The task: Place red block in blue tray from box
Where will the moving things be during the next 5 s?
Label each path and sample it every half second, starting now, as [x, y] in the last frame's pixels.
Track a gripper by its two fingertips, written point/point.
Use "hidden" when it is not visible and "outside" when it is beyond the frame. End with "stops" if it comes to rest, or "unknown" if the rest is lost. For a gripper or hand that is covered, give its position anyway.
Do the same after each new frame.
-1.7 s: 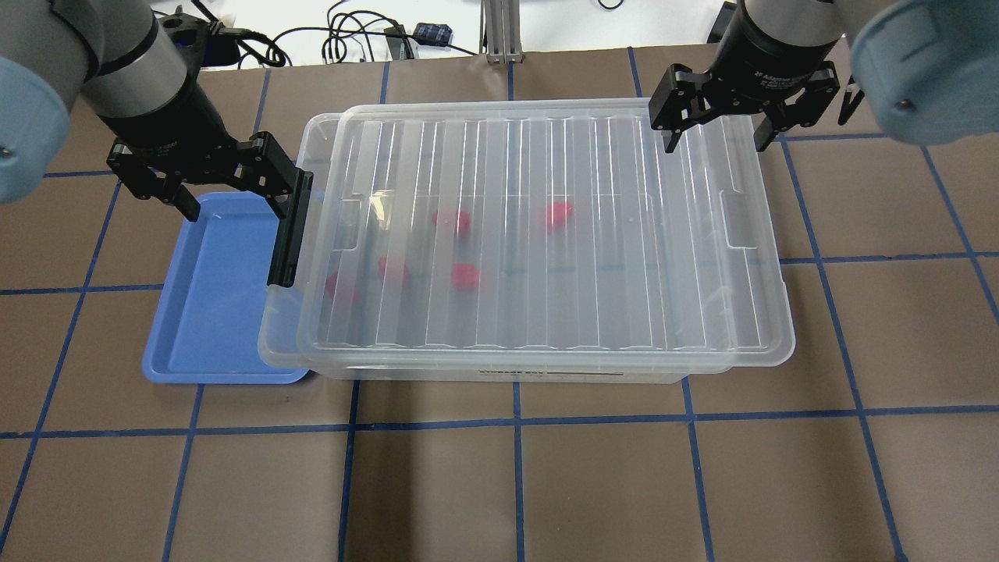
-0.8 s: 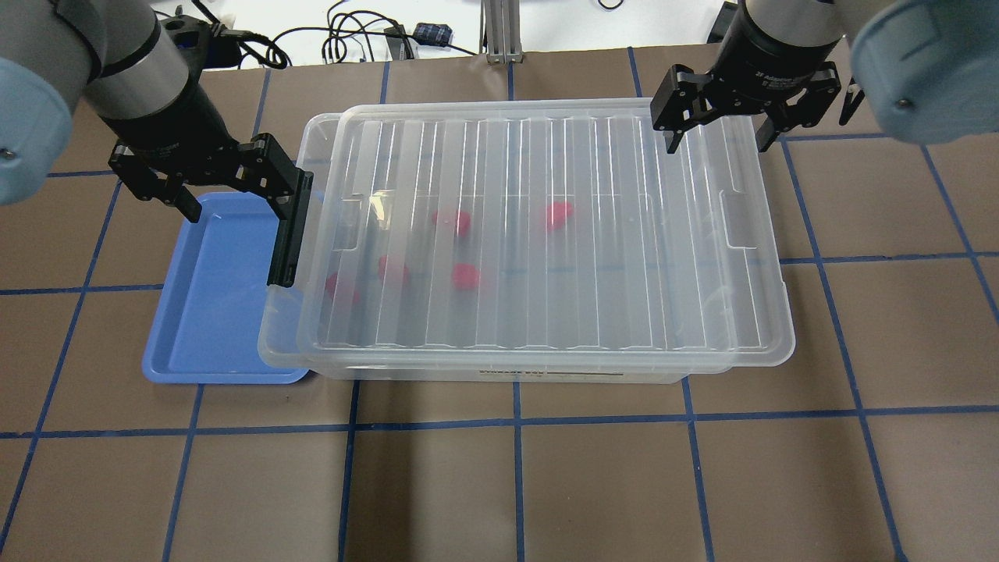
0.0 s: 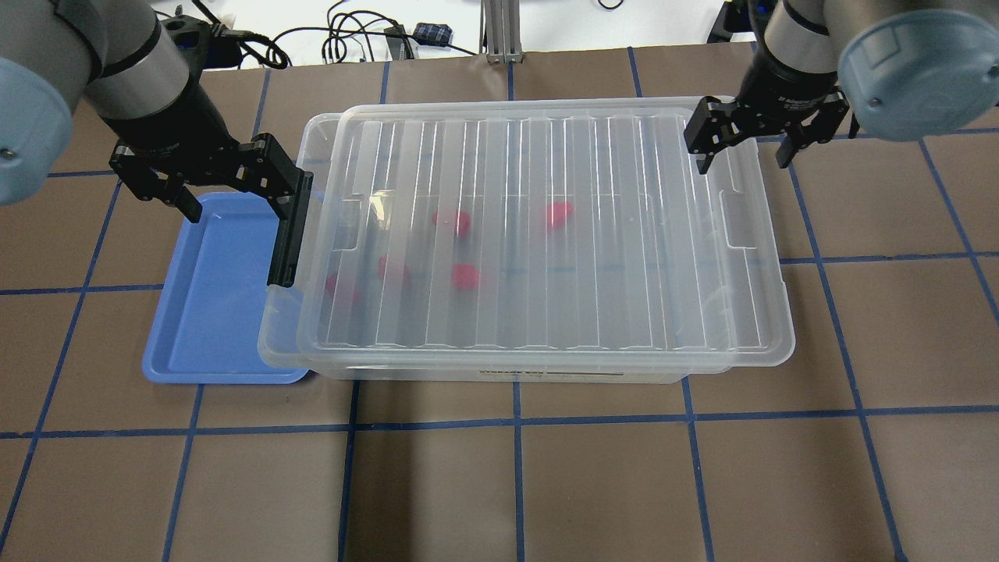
clear plastic lid: [543, 228] [553, 228] [563, 228] [575, 228] [592, 227] [609, 226] [623, 227] [642, 228] [650, 228] [655, 228] [667, 229]
robot's left gripper: [203, 217]/[284, 214] [206, 221]/[285, 217] [205, 220]/[285, 216] [206, 220]/[285, 217] [207, 220]/[286, 216] [209, 217]/[288, 213] [214, 214]/[291, 210] [220, 212]/[296, 208] [251, 210]/[323, 207] [303, 216]/[369, 215] [328, 240]/[389, 238]
robot's right gripper: [705, 168]/[778, 163] [750, 205]/[819, 198] [760, 216]/[828, 207] [786, 215]/[855, 206] [799, 211]/[868, 202] [821, 211]/[891, 205] [835, 211]/[905, 202] [857, 212]/[929, 205] [866, 213]/[938, 206] [871, 212]/[943, 205] [881, 213]/[953, 205]

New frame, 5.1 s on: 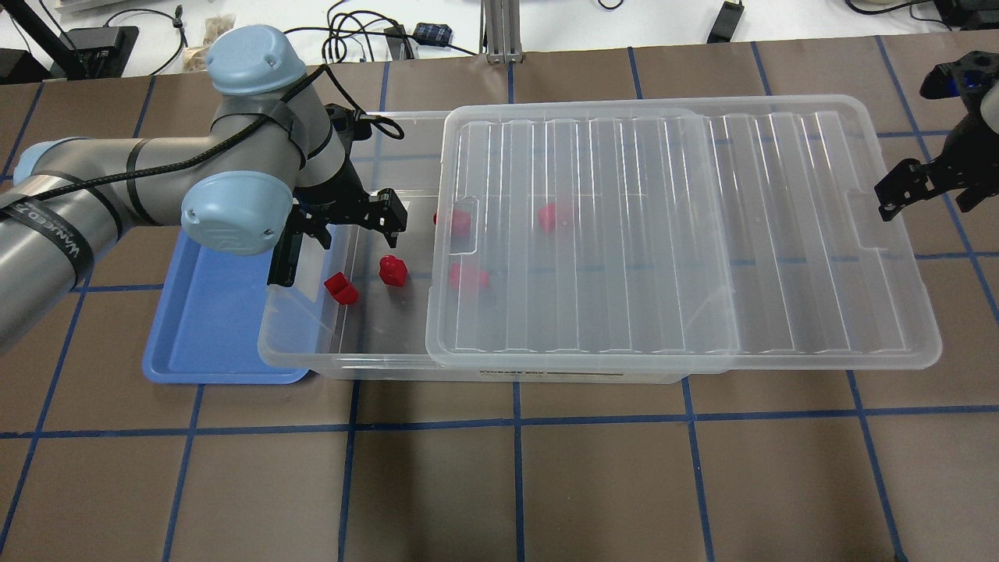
red block: [393, 272] [393, 272] [393, 272] [393, 272] [393, 272] [393, 272] [393, 272] [376, 256] [349, 231] [321, 206] [250, 194]
robot's left gripper: [332, 244]/[392, 243] [343, 254]/[401, 253] [355, 257]/[411, 256] [362, 261]/[416, 260] [365, 264]/[418, 264] [370, 267]/[417, 268] [388, 272]/[404, 272] [386, 264]/[401, 265] [373, 252]/[390, 252] [339, 216]/[357, 215] [242, 188]/[262, 186]
robot's right gripper: [886, 213]/[958, 206] [892, 212]/[964, 204] [904, 176]/[981, 167] [875, 147]/[962, 141] [764, 145]/[852, 150] [714, 150]/[802, 158] stops

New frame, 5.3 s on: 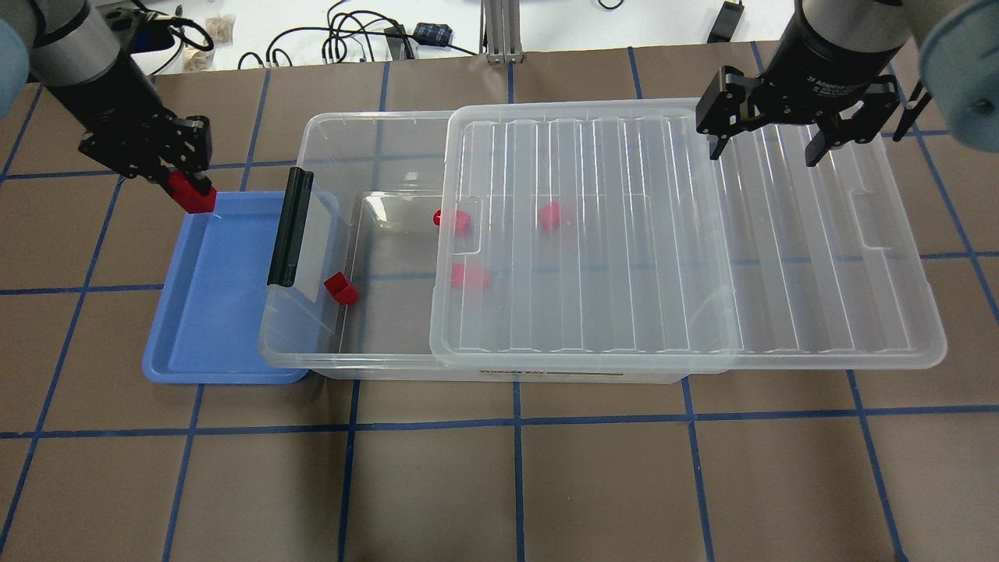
clear plastic lid: [677, 229] [677, 229] [677, 229] [677, 229] [677, 229] [677, 229] [677, 229] [677, 229] [677, 229] [676, 229] [654, 228]
red block: [190, 192] [171, 229] [193, 250] [205, 262] [218, 273] [227, 282] stops
robot's left gripper: [184, 195]/[204, 193] [167, 232]/[185, 230] [189, 252]/[205, 252] [207, 269]/[222, 268] [218, 278]/[233, 277] [220, 283]/[240, 282] [197, 265]/[234, 264] [139, 218]/[199, 218] [133, 180]/[205, 183] [177, 177]/[253, 181] [196, 191]/[273, 197]
robot's right gripper: [716, 152]/[804, 159] [715, 153]/[803, 160] [715, 153]/[803, 159] [717, 152]/[804, 158] [754, 147]/[842, 151] [870, 148]/[958, 142] [953, 160]/outside [956, 197]/outside [929, 224]/[997, 221] [909, 222]/[979, 222] [882, 220]/[950, 218]

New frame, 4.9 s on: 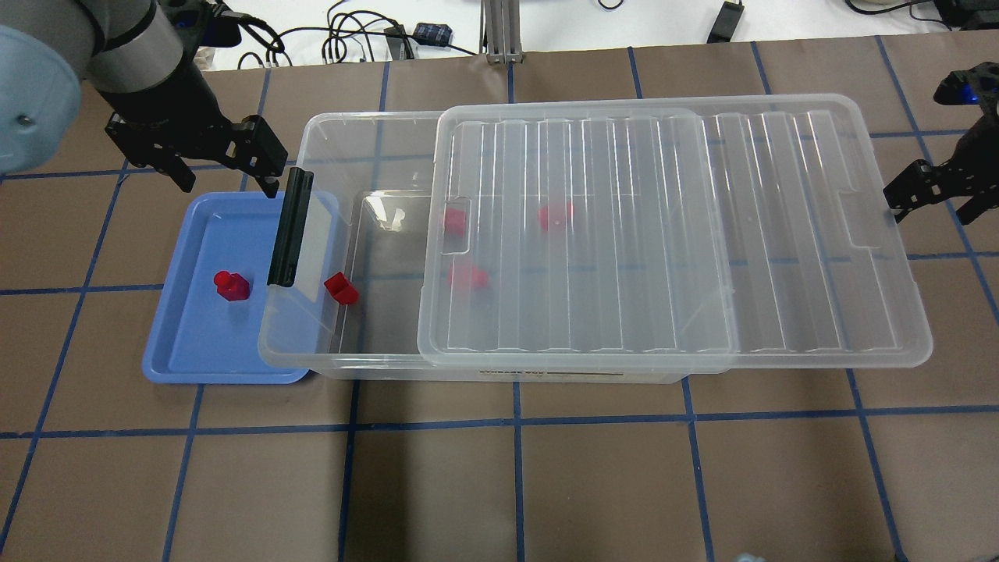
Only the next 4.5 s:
clear plastic lid: [663, 228] [631, 228] [605, 228] [575, 228] [547, 228] [529, 228] stops
robot's left gripper: [195, 187]/[272, 192] [200, 203]/[276, 208] [206, 212]/[281, 215] [211, 214]/[286, 215] [211, 215]/[286, 215] [218, 214]/[293, 211] [212, 215]/[288, 212] stops
robot's right gripper: [890, 220]/[959, 218] [858, 218]/[925, 215] [827, 216]/[894, 212] [803, 217]/[868, 211] [776, 217]/[841, 211] [758, 216]/[823, 210] [763, 206]/[828, 198] [796, 159]/[872, 150] [764, 140]/[850, 136] [695, 146]/[782, 143]

